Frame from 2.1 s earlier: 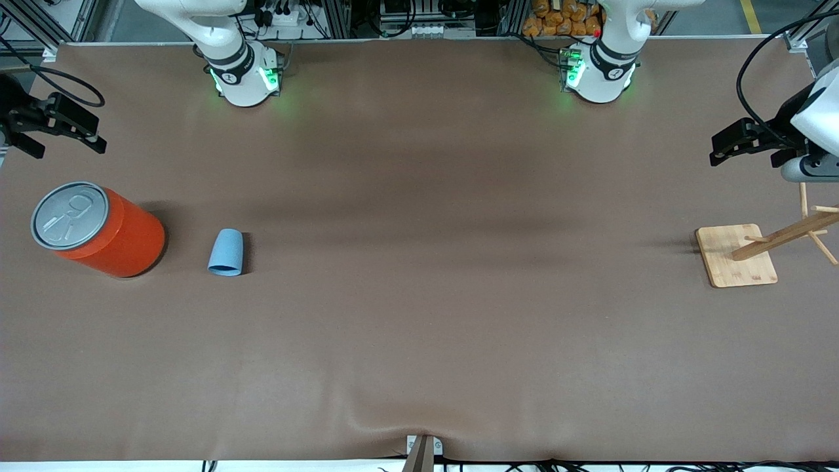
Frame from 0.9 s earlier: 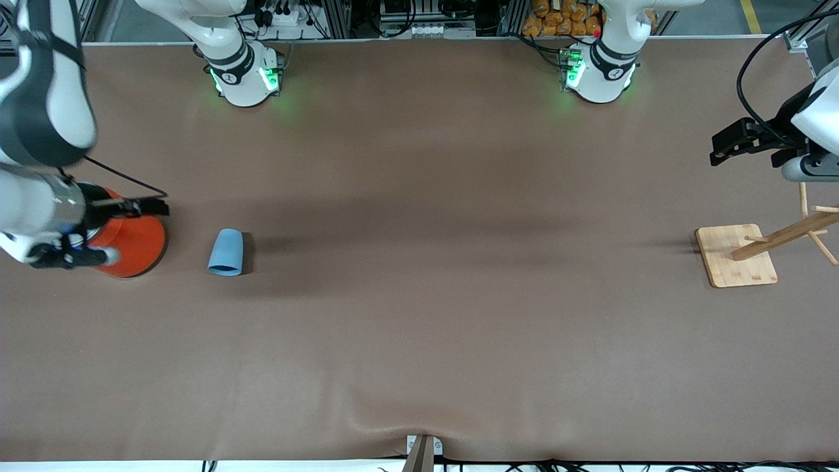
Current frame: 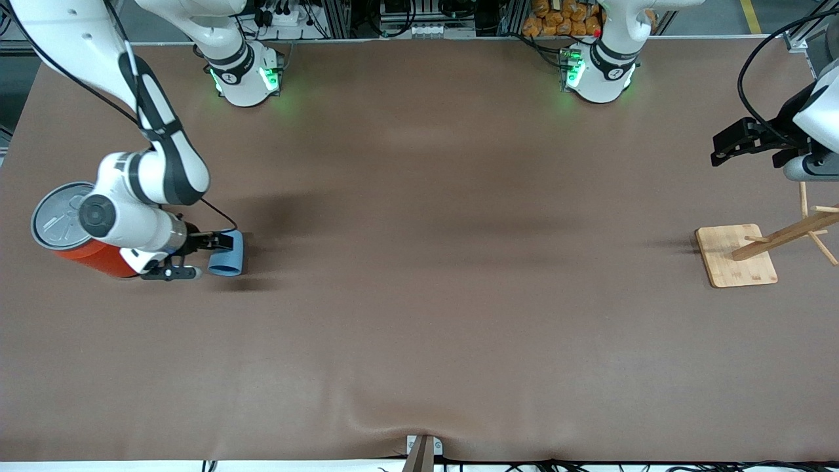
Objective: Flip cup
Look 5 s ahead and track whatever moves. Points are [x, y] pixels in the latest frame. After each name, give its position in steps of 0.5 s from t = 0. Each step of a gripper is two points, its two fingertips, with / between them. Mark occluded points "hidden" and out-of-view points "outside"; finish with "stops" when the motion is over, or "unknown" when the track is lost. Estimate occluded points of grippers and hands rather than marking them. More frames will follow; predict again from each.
light blue cup: [227, 253] [230, 253] [230, 253] [231, 253] [231, 253] [243, 256] [255, 260] [265, 262] [297, 258] [361, 249] hidden
robot's right gripper: [195, 247]/[228, 246] [220, 259]/[248, 257] [220, 259]/[248, 257] [220, 259]/[248, 257] [220, 260]/[247, 258] [225, 263]/[253, 257] [225, 263]/[253, 257] [251, 274]/[279, 259] [257, 276]/[285, 260] [342, 263]/[368, 241] [384, 278]/[399, 248]

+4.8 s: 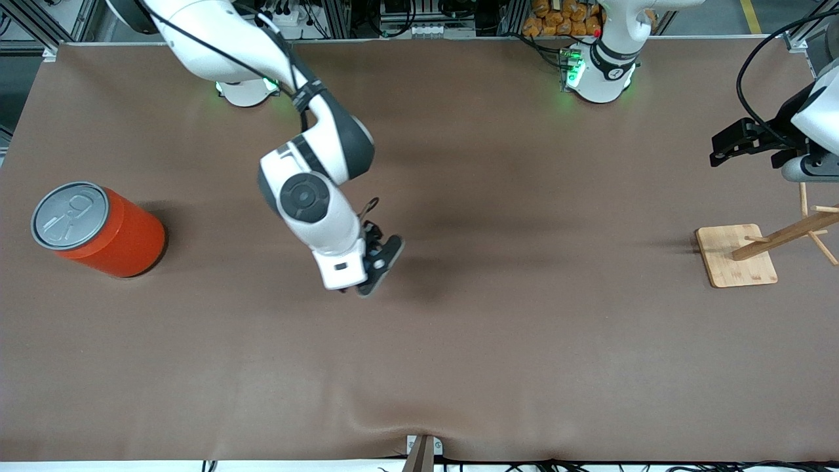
light blue cup: hidden [414, 252] [440, 238] [448, 240] [454, 242] stops
robot's left gripper: [714, 162]/[770, 163] [714, 162]/[770, 163] [714, 162]/[771, 163] [714, 162]/[771, 163] [715, 162]/[771, 163] [714, 164]/[770, 164] [713, 198]/[765, 197] [685, 245]/[732, 243] [657, 252]/[699, 250] [597, 228]/[630, 227] [513, 214]/[540, 211]
robot's right gripper: [354, 282]/[373, 253] [418, 268]/[428, 239] [448, 250]/[455, 224] [447, 256]/[455, 232] [450, 253]/[460, 226] [443, 250]/[456, 221] [397, 230]/[423, 198] [171, 266]/[220, 241] [31, 227]/[86, 209] [39, 167]/[94, 165] [46, 154]/[100, 153]

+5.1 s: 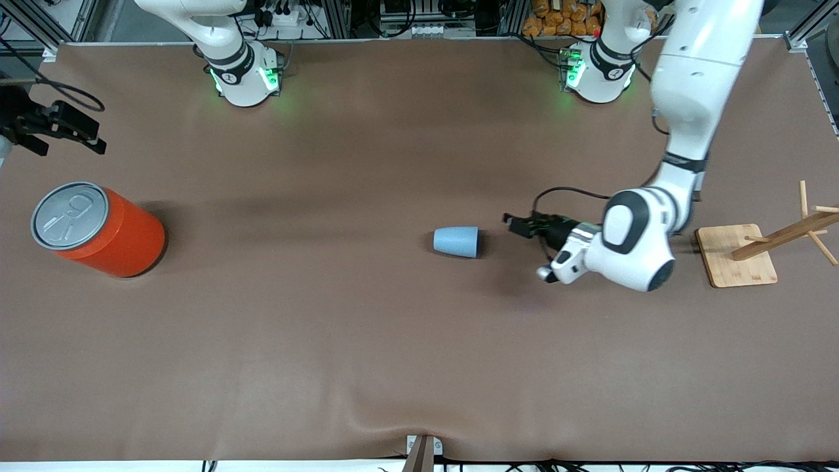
light blue cup: [456, 241] [456, 241] [456, 241] [460, 241] [482, 247] [558, 281] [617, 305] stops
robot's left gripper: [505, 216]/[531, 213] [463, 239]/[485, 231] [456, 250]/[477, 240] [453, 247]/[463, 243] [463, 251]/[465, 250] [553, 283]/[555, 283] [604, 309]/[606, 309] [606, 307]/[616, 307] [635, 298]/[674, 295] [664, 249]/[711, 247] [672, 224]/[722, 226]
robot's right gripper: [48, 152]/[101, 150] [27, 148]/[79, 146] [25, 147]/[78, 141] [17, 146]/[74, 140] [17, 147]/[78, 139] [22, 146]/[80, 136] [24, 144]/[82, 135] [58, 144]/[116, 130] [40, 143]/[97, 132] stops

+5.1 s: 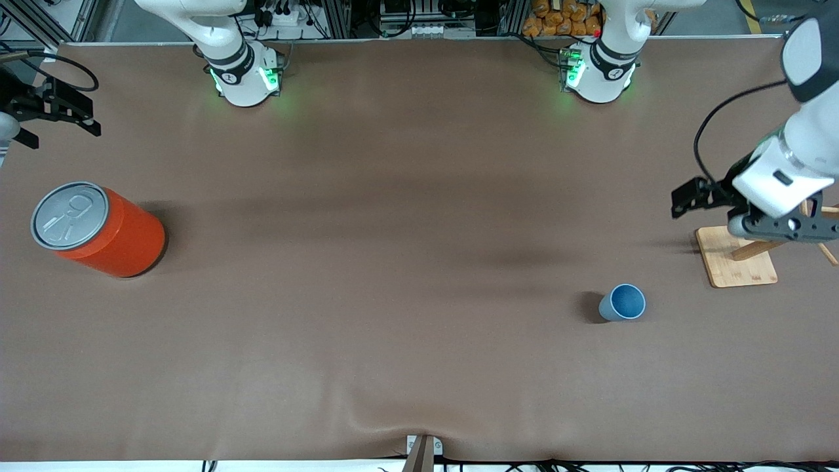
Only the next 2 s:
robot's left gripper: [676, 214]/[727, 218] [697, 176]/[754, 185] [705, 163]/[764, 172] [707, 159]/[766, 167] [718, 151]/[776, 157]

